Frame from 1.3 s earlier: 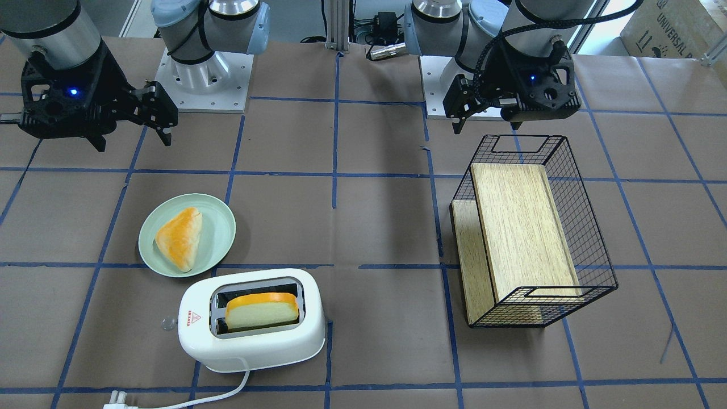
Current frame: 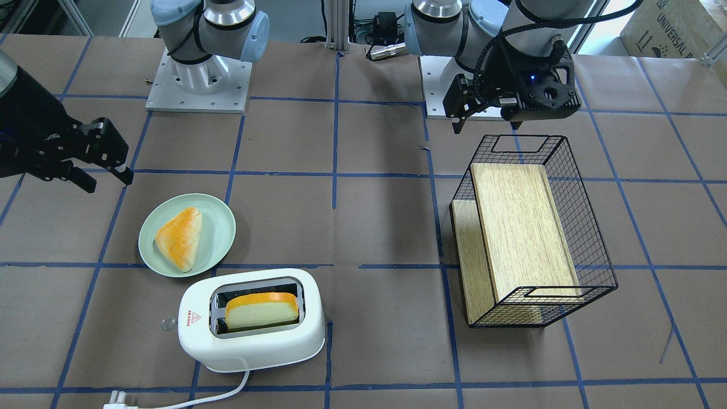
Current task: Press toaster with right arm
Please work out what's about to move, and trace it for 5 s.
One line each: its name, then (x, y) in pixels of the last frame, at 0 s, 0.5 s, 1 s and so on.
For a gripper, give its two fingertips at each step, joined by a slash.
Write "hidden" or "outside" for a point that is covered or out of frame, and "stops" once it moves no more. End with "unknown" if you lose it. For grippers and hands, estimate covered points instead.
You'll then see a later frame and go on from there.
robot's right gripper: (135, 179)/(91, 188) (117, 254)/(113, 255) (142, 303)/(142, 303) (158, 317)/(158, 317) (170, 320)/(170, 320) (173, 323)/(173, 323) (176, 326)/(176, 326) (176, 331)/(176, 331) (177, 335)/(177, 335) (177, 339)/(177, 339) (160, 327)/(149, 331)

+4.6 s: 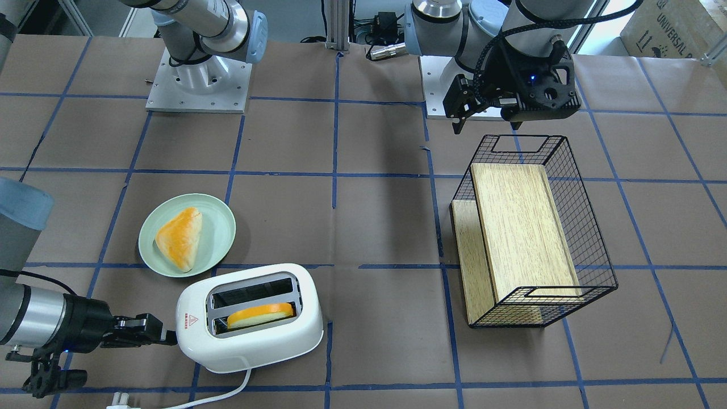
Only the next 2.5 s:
robot's right gripper: (176, 339)/(176, 339) (155, 314)/(130, 321) (147, 279)/(82, 293) (149, 169)/(78, 179) (167, 135)/(103, 141) (171, 131)/(109, 137)

